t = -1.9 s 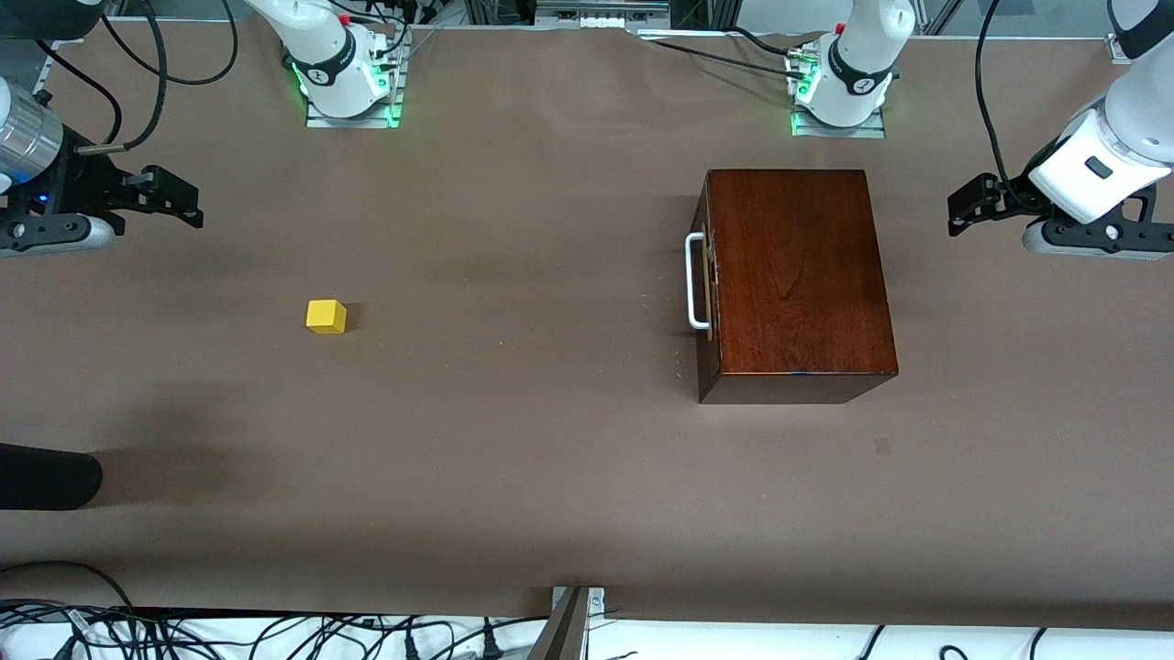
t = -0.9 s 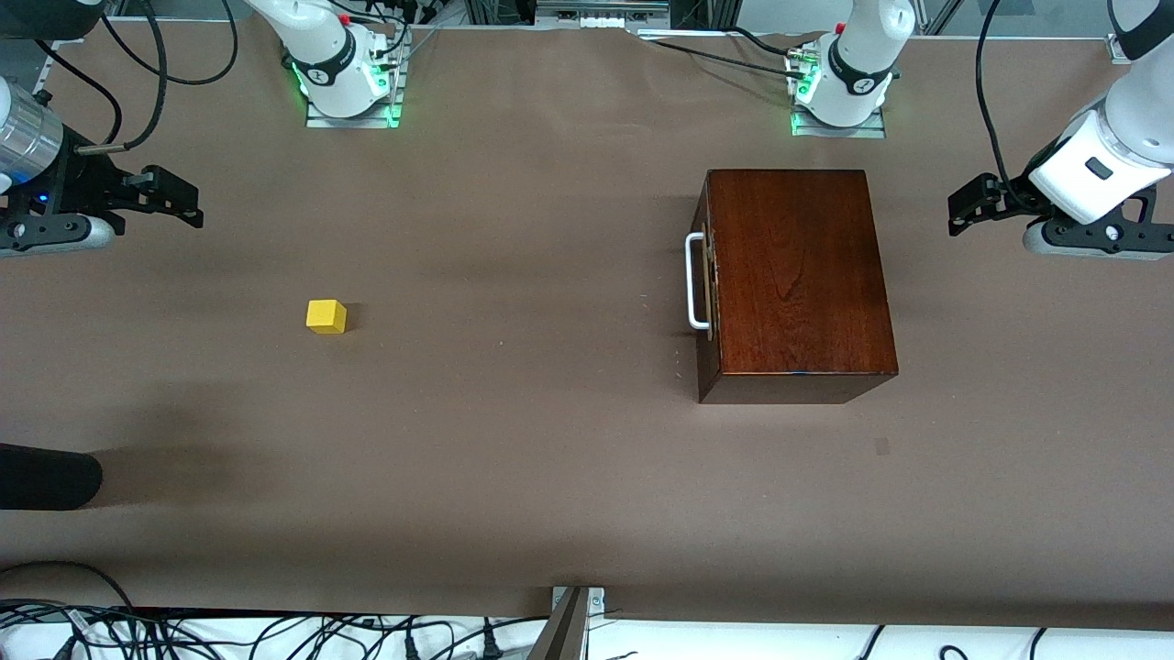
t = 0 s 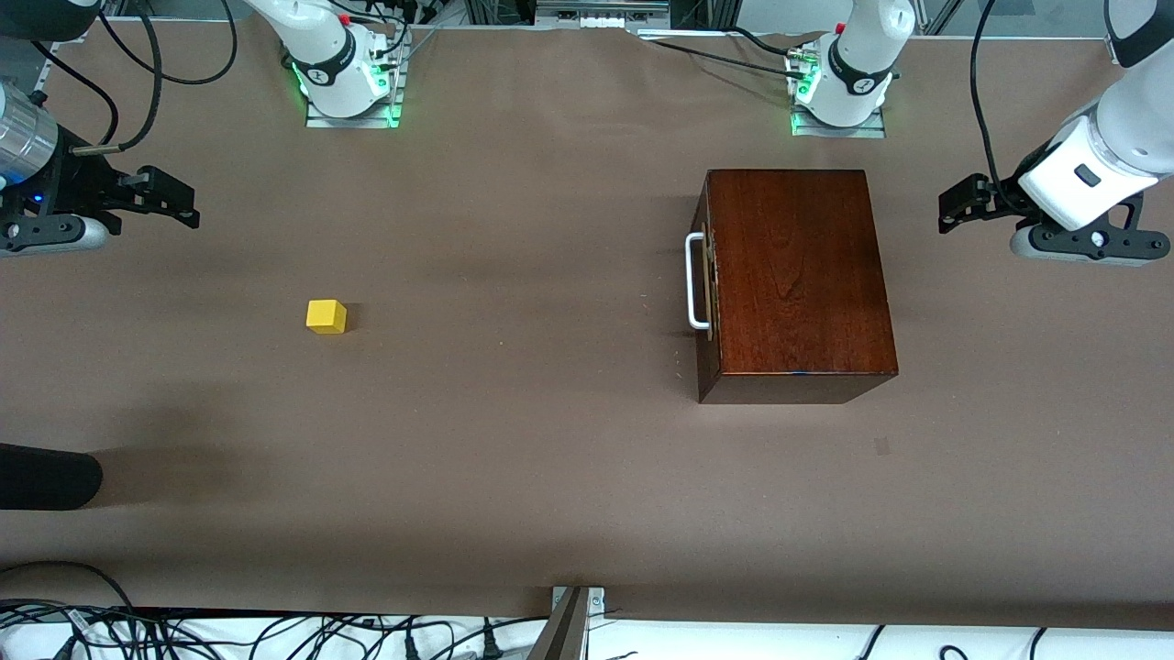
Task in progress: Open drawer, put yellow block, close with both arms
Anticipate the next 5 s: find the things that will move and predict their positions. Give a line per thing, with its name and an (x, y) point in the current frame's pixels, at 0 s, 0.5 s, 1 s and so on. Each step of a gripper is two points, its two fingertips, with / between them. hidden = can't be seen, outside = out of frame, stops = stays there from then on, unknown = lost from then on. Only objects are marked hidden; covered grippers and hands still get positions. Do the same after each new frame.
wooden drawer with white handle: (783, 284) (783, 284) (783, 284) (783, 284) (783, 284) (783, 284) (783, 284) (783, 284) (783, 284) (762, 284) (740, 284)
robot's left gripper: (941, 228)/(1013, 235) (889, 217)/(959, 232) (754, 248)/(818, 260) (676, 252)/(737, 254) (642, 258)/(698, 261) (645, 267)/(698, 268) (644, 270)/(695, 272) (640, 273)/(691, 276) (636, 279)/(687, 283) (627, 285)/(678, 289) (596, 287)/(647, 289)
robot's right gripper: (122, 227)/(194, 222) (122, 227)/(193, 222) (122, 227)/(193, 222) (122, 227)/(193, 222) (122, 227)/(193, 222) (120, 228)/(192, 223) (117, 239)/(190, 233) (137, 260)/(207, 254) (175, 285)/(239, 279) (224, 313)/(281, 309) (265, 319)/(316, 318)

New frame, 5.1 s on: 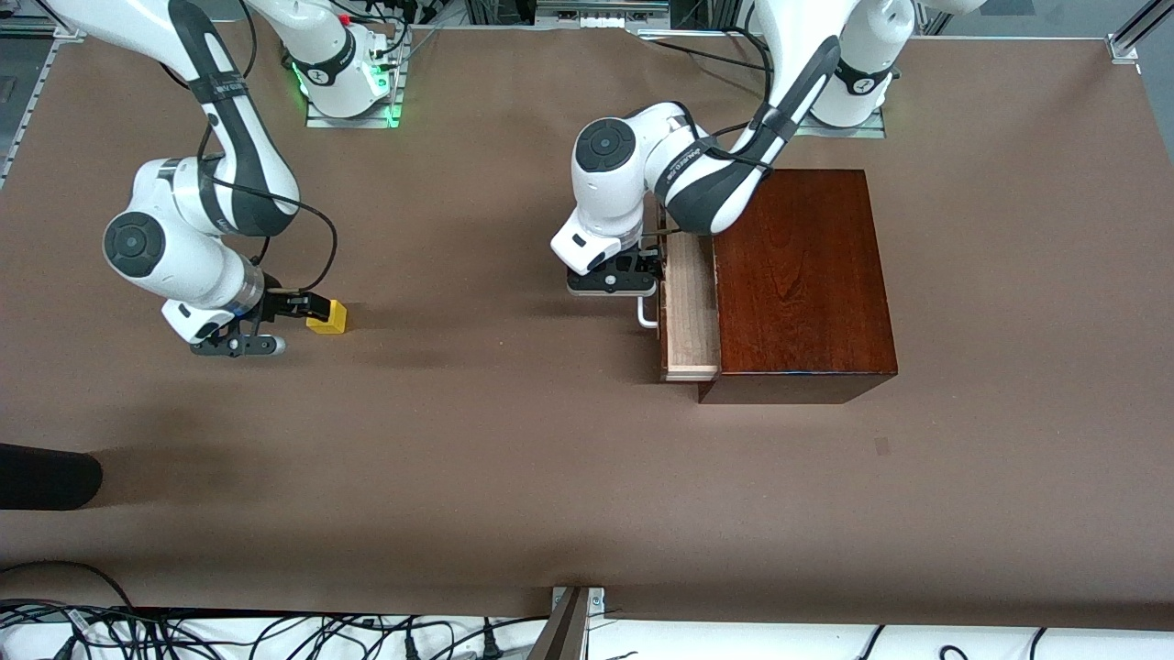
yellow block: (326, 317) (326, 317) (326, 317) (320, 314) (315, 310) (428, 271) (566, 224) (650, 209) (659, 227) (659, 242) (657, 255)
wooden drawer with white handle: (734, 284) (716, 284) (706, 284) stops
robot's left gripper: (587, 287)/(638, 288) (568, 289)/(619, 289) (560, 291)/(611, 291) (586, 276)/(641, 269) (715, 280)/(784, 286) (854, 250)/(927, 267) (926, 236)/(994, 255) (922, 224)/(991, 242) stops
robot's right gripper: (272, 317)/(322, 316) (291, 310)/(338, 311) (302, 314)/(344, 314) (309, 320)/(335, 321) (295, 312)/(327, 309) (381, 280)/(415, 264) (554, 233)/(578, 207) (649, 221)/(660, 194) (656, 242)/(660, 215) (657, 256)/(658, 230) (654, 272)/(654, 246)

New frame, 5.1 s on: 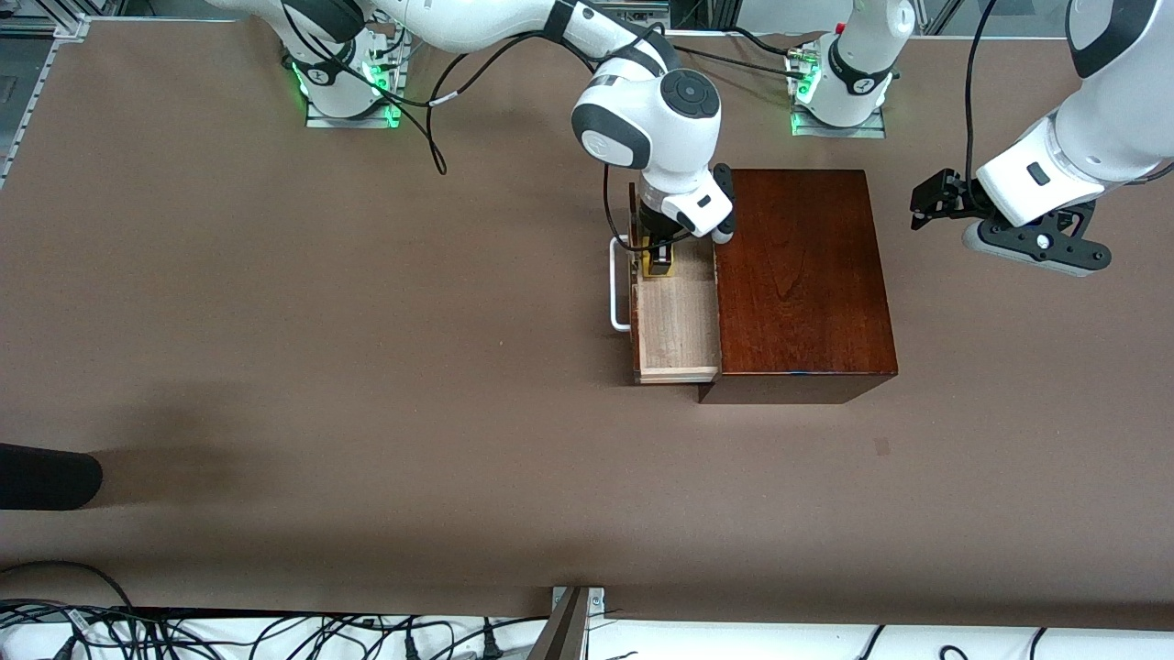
yellow block: (657, 257) (657, 257) (657, 257) (657, 257) (657, 257) (657, 257) (665, 257) (683, 257) (700, 257) hidden hidden
wooden drawer with white handle: (706, 284) (706, 284) (706, 284) (706, 284) (706, 284) (706, 284) (715, 284) (732, 284) (750, 284) (771, 284) (783, 284)
robot's left gripper: (916, 226)/(984, 245) (915, 226)/(984, 245) (891, 221)/(958, 246) (803, 196)/(860, 235) (658, 188)/(698, 236) (578, 215)/(592, 265) (588, 240)/(584, 289) (616, 235)/(612, 284) (641, 233)/(638, 283) (673, 238)/(676, 289) (678, 243)/(681, 293)
robot's right gripper: (655, 272)/(654, 246) (646, 277)/(648, 234) (565, 310)/(589, 257) (380, 350)/(438, 295) (231, 325)/(305, 292) (186, 310)/(257, 290) (161, 302)/(232, 288) (114, 278)/(185, 260) (117, 273)/(189, 254) (116, 250)/(187, 233) (123, 245)/(195, 230)

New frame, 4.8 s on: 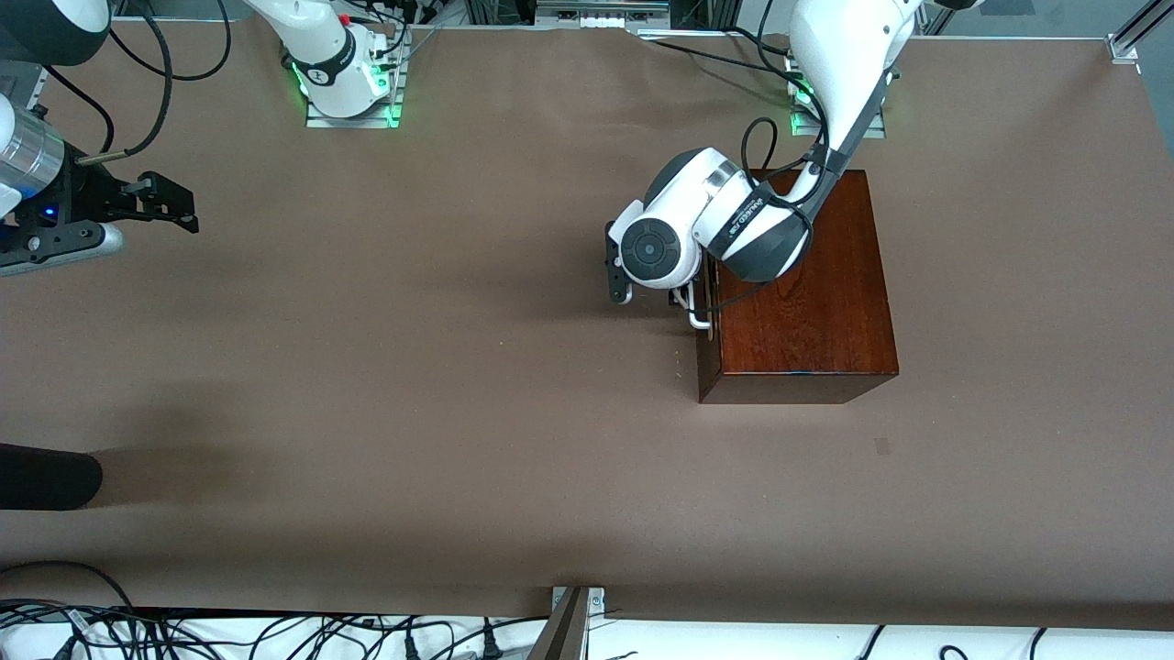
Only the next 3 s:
robot's left gripper: (679, 243)/(681, 294) (660, 238)/(675, 288) (632, 210)/(680, 247) (740, 215)/(805, 244) (868, 240)/(945, 256) (939, 226)/(1013, 231) (949, 219)/(1023, 225)

